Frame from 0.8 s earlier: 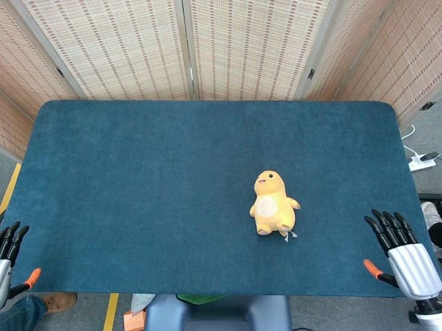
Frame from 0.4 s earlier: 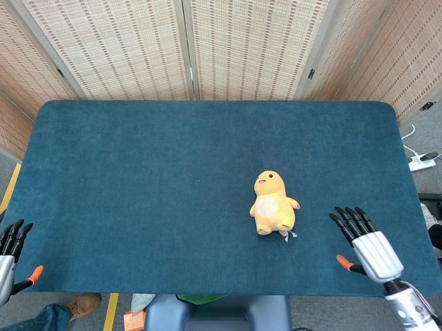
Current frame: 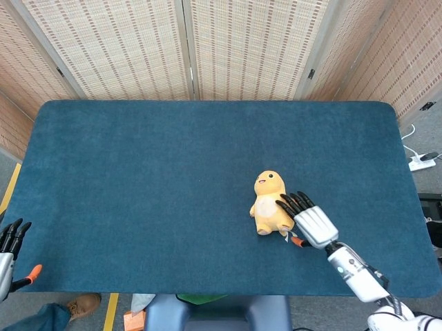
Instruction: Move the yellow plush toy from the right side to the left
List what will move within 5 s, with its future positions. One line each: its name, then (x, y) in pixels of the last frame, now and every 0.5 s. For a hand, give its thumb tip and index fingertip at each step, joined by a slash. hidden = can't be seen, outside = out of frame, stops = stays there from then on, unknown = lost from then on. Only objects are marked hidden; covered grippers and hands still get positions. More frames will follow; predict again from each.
yellow plush toy: (273, 204) (259, 209) (219, 221) (183, 232) (184, 233) (184, 233) (184, 233) (183, 233) (139, 232) (97, 233) (85, 237)
left robot hand: (40, 265)/(30, 223) (40, 268)/(31, 224) (38, 269)/(29, 225) (37, 270)/(27, 227) (65, 274)/(64, 230) (133, 276)/(149, 237) (202, 273)/(229, 241) (195, 260)/(218, 226) (153, 260)/(172, 232) (113, 261)/(128, 236) (101, 261)/(124, 223)
right robot hand: (292, 239)/(276, 201) (275, 235)/(257, 206) (236, 242)/(213, 215) (202, 253)/(174, 223) (270, 255)/(250, 217) (351, 263)/(347, 220) (378, 271)/(378, 224) (381, 272)/(381, 225) (372, 275)/(369, 228) (361, 278)/(356, 232) (351, 281)/(343, 234)

